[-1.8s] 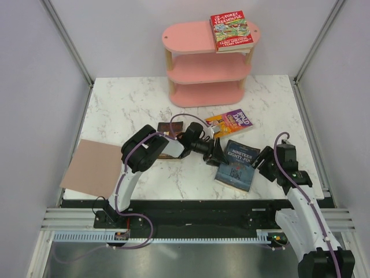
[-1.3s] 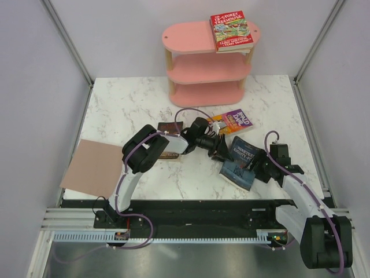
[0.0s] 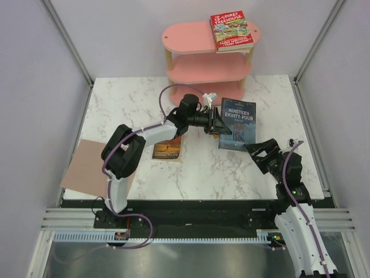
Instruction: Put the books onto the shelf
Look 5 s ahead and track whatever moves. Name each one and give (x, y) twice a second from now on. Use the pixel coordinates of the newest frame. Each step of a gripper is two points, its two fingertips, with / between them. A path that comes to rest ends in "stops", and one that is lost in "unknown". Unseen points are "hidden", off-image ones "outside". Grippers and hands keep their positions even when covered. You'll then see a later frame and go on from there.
blue Nineteen Eighty-Four book: (237, 125) (242, 115) (243, 113) (243, 113) (242, 116) (242, 108) (242, 94) (243, 56) (240, 32) (234, 23) (233, 21)
robot's left gripper: (231, 134)/(232, 133) (235, 125)/(236, 124) (237, 122)/(237, 121) (238, 123)/(238, 121) (236, 126)/(236, 124) (224, 133)/(225, 125) (195, 128)/(201, 124) (191, 142)/(198, 138) (190, 145)/(197, 142) stops
robot's right gripper: (244, 145)/(252, 156) (243, 138)/(247, 148) (245, 137)/(247, 145) (244, 136)/(246, 146) (247, 136)/(247, 136) (249, 132)/(249, 133) (249, 111)/(250, 112) (251, 76)/(252, 77) (252, 36)/(253, 37) (241, 34)/(242, 35) (240, 33)/(241, 33)

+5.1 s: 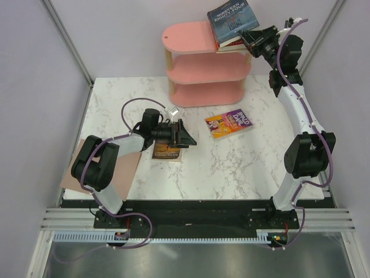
blue Nineteen Eighty-Four book: (233, 21) (234, 23) (234, 25) (235, 24) (235, 23) (236, 25) stops
robot's right gripper: (240, 33)/(241, 34) (241, 38)/(241, 40) (242, 41)/(243, 41) (243, 40)/(243, 40) (243, 38)/(243, 39) (243, 31)/(244, 41) (241, 35)/(244, 49) (236, 44)/(241, 57) (248, 51)/(248, 52) (251, 53)/(251, 53) (251, 46)/(251, 47)

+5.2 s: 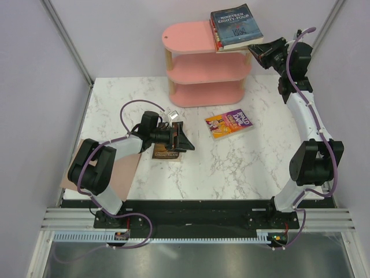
brown Edward Tulane book: (168, 141) (168, 141) (168, 141) (168, 141) (168, 141) (168, 141) (168, 141) (168, 141) (168, 138) (170, 135) (168, 130)
robot's left gripper: (186, 150)/(194, 148) (186, 150)/(194, 148) (186, 151)/(194, 148) (186, 151)/(194, 148) (186, 151)/(194, 149) (186, 151)/(194, 149) (180, 139)/(191, 135) (149, 139)/(160, 130) (155, 145)/(165, 136) (158, 146)/(168, 138) (165, 137)/(172, 130)
robot's right gripper: (251, 46)/(251, 47) (252, 49)/(253, 50) (270, 46)/(271, 46) (268, 41)/(268, 42) (261, 36)/(262, 37) (261, 42)/(262, 44) (232, 112)/(242, 124) (181, 142)/(194, 147) (170, 139)/(177, 141) (175, 138)/(175, 138) (176, 131)/(176, 131)

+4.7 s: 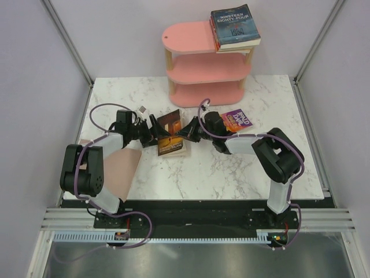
brown Edward Tulane book: (171, 134) (167, 128) (169, 122) (177, 117) (180, 114) (192, 89) (212, 27) (231, 14) (240, 9) (236, 15) (234, 23)
robot's left gripper: (159, 142)/(169, 135) (170, 131)/(171, 131) (172, 124)/(172, 123) (182, 121)/(182, 120) (180, 120)/(181, 115) (167, 125)/(171, 119) (167, 136)/(172, 129) (167, 138)/(172, 132) stops
robot's right gripper: (177, 134)/(177, 134) (176, 132)/(176, 133) (186, 130)/(194, 137) (188, 133)/(195, 140) (192, 133)/(193, 134) (207, 104)/(208, 105) (224, 41)/(225, 41) (242, 28)/(243, 29) (253, 26)/(252, 28) (250, 30)/(250, 32) (250, 31)/(250, 35)

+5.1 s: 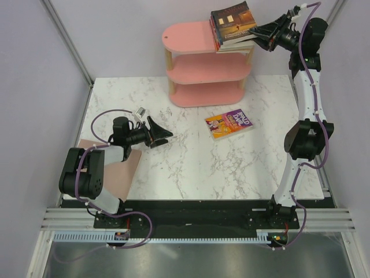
robot's right gripper: (250, 31)/(250, 35) (250, 30)/(249, 38) (251, 34)/(250, 43) (251, 41)/(252, 52) (254, 44)/(254, 46) (255, 46)/(255, 46) (256, 43)/(256, 44) (248, 48)/(248, 48) (227, 57)/(227, 57) (219, 50)/(220, 50) (220, 53)/(220, 54)

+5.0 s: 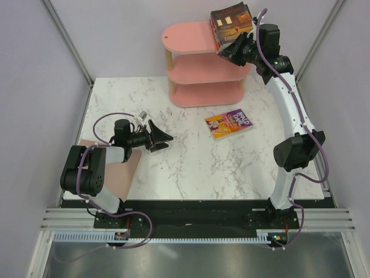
purple and orange Roald Dahl book: (229, 124) (229, 124) (229, 124) (229, 124) (229, 124) (229, 123) (222, 120) (217, 120) (202, 128) (198, 135) (198, 134)
robot's left gripper: (168, 145)/(172, 138) (168, 145)/(172, 138) (169, 145)/(173, 139) (187, 137)/(195, 130) (202, 113)/(214, 110) (211, 124)/(211, 124) (216, 126)/(216, 126) (207, 140)/(215, 140) (172, 132)/(183, 127) (184, 135)/(191, 131) (197, 133)/(198, 132)
robot's right gripper: (220, 54)/(221, 54) (218, 52)/(218, 53) (219, 74)/(222, 76) (234, 125)/(247, 133) (230, 128)/(237, 138) (229, 124)/(233, 135) (224, 126)/(224, 127) (218, 127)/(219, 128) (212, 134)/(213, 134) (210, 139)/(210, 139) (208, 139)/(214, 140)

